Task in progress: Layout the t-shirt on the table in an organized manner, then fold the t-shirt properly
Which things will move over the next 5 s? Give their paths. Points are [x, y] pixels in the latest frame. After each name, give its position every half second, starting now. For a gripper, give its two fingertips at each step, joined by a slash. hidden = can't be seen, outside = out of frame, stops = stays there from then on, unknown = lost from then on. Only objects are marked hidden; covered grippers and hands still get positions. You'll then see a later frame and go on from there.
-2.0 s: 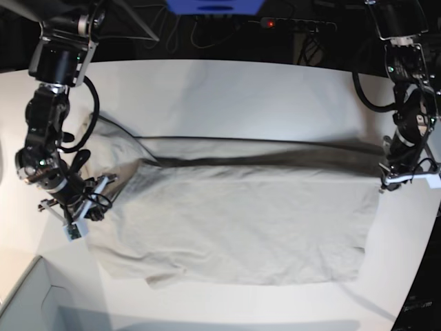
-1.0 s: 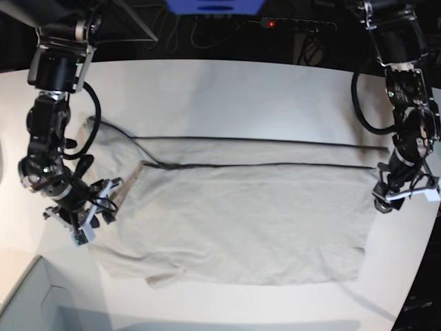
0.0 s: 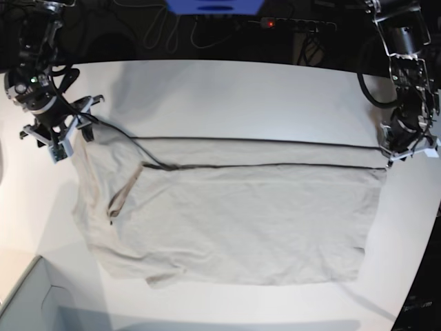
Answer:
robot's left gripper: [393, 146]/[388, 158] [390, 156]/[390, 157] [390, 154]/[390, 154] [391, 144]/[383, 162] [395, 147]/[390, 160] [385, 152]/[379, 164] [381, 155]/[380, 156] stops
robot's right gripper: [92, 140]/[73, 148] [95, 144]/[77, 151] [95, 138]/[77, 144] [95, 138]/[77, 144] [93, 137]/[75, 143] [92, 136]/[74, 142] [91, 140]/[73, 146] [99, 154]/[81, 159] [93, 157]/[90, 158] [81, 187]/[80, 187] [89, 195]/[84, 197]

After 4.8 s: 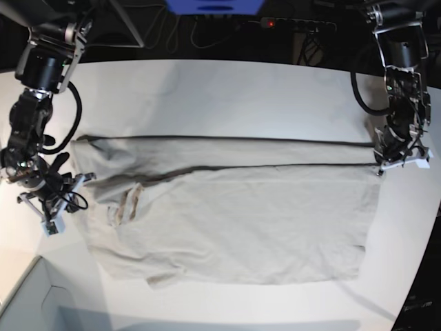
light grey t-shirt: [226, 210] [226, 210] [226, 210] [225, 210] [227, 209] [229, 208] [228, 207] [223, 205] [219, 197] [219, 173] [217, 161]
robot's left gripper: [382, 153]/[381, 154] [381, 153]/[380, 154] [381, 153]/[381, 154] [381, 153]/[381, 154] [383, 152]/[383, 153] [387, 151]/[386, 152] [387, 151]/[386, 152] [392, 181]/[391, 182] [390, 175]/[389, 176] [385, 127]/[384, 128] [387, 109]/[387, 110]
robot's right gripper: [77, 207]/[76, 207] [87, 176]/[69, 182] [70, 146]/[52, 149] [85, 136]/[67, 139] [82, 149]/[65, 151] [87, 146]/[70, 148] [79, 142]/[78, 142] [47, 190]/[45, 190] [49, 157]/[47, 158] [71, 101]/[69, 101] [58, 95]/[57, 95]

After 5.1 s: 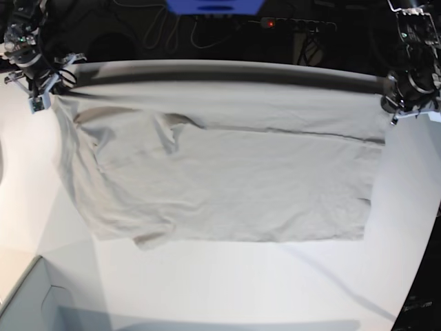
robot's left gripper: [390, 108]/[389, 109] [388, 104]/[388, 105] [397, 97]/[389, 114] [421, 144]/[416, 163] [395, 189]/[390, 209] [398, 202]/[385, 218] [393, 199]/[380, 213] [394, 200]/[381, 214] [382, 198]/[366, 209] [379, 215]/[362, 226] [356, 204]/[337, 211]
robot's right gripper: [60, 91]/[59, 91] [66, 90]/[52, 93] [45, 92]/[27, 95] [45, 149]/[26, 152] [75, 223]/[59, 225] [95, 203]/[78, 203] [81, 206]/[64, 205] [76, 194]/[63, 193] [71, 191]/[70, 191] stops

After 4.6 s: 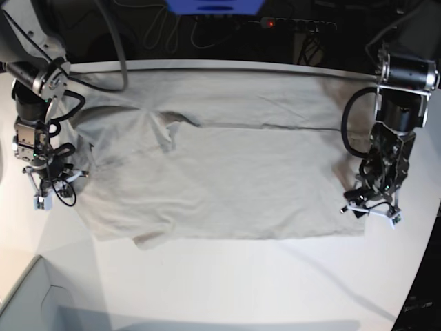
light grey t-shirt: [216, 155] [217, 155] [217, 155] [215, 149] [212, 141] [210, 133] stops
robot's left gripper: [375, 200]/[359, 211] [358, 203]/[340, 210] [358, 200]/[357, 200] [357, 198]/[356, 198] [369, 202]/[368, 202] [367, 174]/[366, 175] [365, 160]/[351, 167] [382, 163]/[369, 173] [383, 188]/[372, 200] [371, 191]/[360, 199] [366, 194]/[365, 194]
robot's right gripper: [71, 191]/[70, 191] [72, 191]/[70, 191] [72, 191]/[70, 191] [64, 181]/[63, 181] [53, 187]/[52, 187] [52, 156]/[51, 156] [62, 142]/[55, 142] [60, 152]/[45, 153] [62, 161]/[46, 161] [60, 172]/[44, 173] [82, 204]/[64, 207]

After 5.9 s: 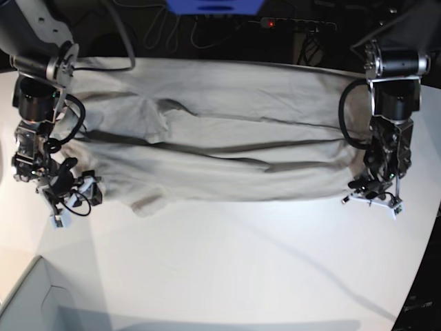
light grey t-shirt: [212, 132] [212, 132] [211, 138] [210, 145] [209, 140] [209, 136] [208, 129] [206, 122] [205, 118] stops
robot's left gripper: [366, 192]/[365, 193] [366, 191]/[365, 191] [365, 192]/[364, 193] [370, 224]/[369, 224] [368, 217]/[367, 218] [370, 232]/[369, 233] [371, 202]/[370, 203] [373, 168]/[372, 169] [370, 156]/[369, 157] stops
robot's right gripper: [99, 202]/[82, 204] [108, 187]/[98, 190] [92, 205]/[91, 206] [75, 238]/[73, 238] [80, 197]/[78, 198] [68, 186]/[66, 186] [67, 172]/[66, 172] [69, 150]/[67, 150] [73, 140]/[60, 140] [87, 171]/[68, 176] [89, 132]/[72, 138]

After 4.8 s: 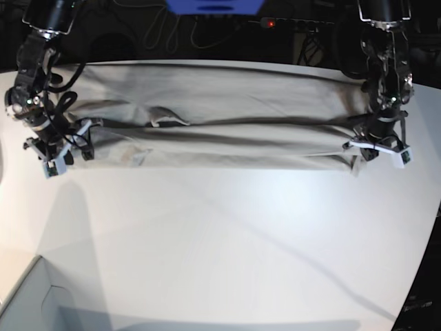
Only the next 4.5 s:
robot's right gripper: [92, 158]/[74, 163] [84, 126]/[66, 133] [68, 161]/[50, 167] [77, 145]/[58, 150] [82, 143]/[65, 148] [82, 144]/[81, 145] [69, 156]/[68, 156] [83, 148]/[63, 153] [87, 142]/[80, 143] [73, 154]/[71, 154]

